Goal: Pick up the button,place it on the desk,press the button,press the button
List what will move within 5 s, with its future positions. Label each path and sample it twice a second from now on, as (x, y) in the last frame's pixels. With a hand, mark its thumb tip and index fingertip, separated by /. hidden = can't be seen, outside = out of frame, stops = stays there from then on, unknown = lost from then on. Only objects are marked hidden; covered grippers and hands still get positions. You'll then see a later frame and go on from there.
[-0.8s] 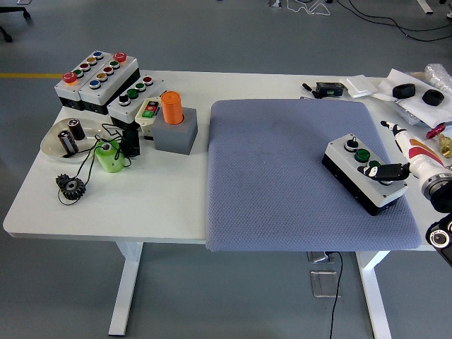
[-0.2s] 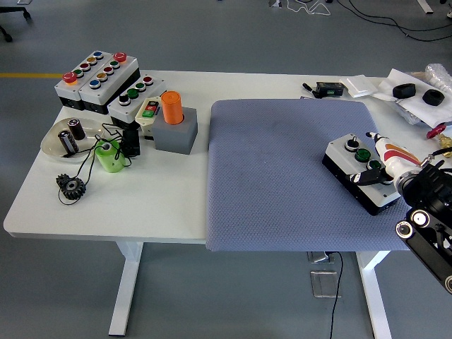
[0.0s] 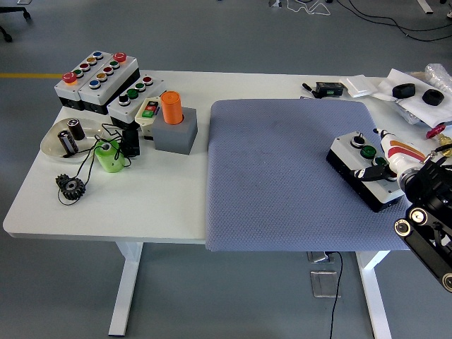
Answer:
white and black four-button control box: (369, 171) (372, 172) (372, 160) (337, 158) (310, 186) (305, 192) (307, 195) (306, 191) stops
white and black five-fingered robot hand: (351, 173)/(374, 131) (354, 178)/(375, 141) (356, 171)/(377, 133) (326, 174)/(332, 130) (306, 205)/(293, 160) (302, 211)/(282, 169) (304, 213)/(286, 172) (308, 206)/(285, 160) (322, 191)/(300, 140) (331, 181)/(320, 152) (337, 182)/(330, 168)

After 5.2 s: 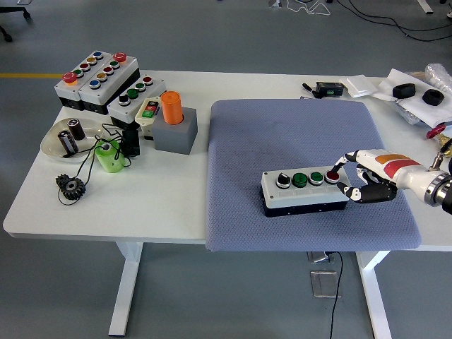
white and black five-fingered robot hand: (338, 184)/(332, 172) (340, 186)/(334, 174) (340, 189)/(335, 176) (330, 183)/(324, 170) (322, 189)/(317, 174) (322, 188)/(317, 175) (346, 136)/(343, 116) (415, 96)/(403, 55) (448, 97)/(441, 51) (451, 106)/(449, 61) (451, 107)/(443, 66)

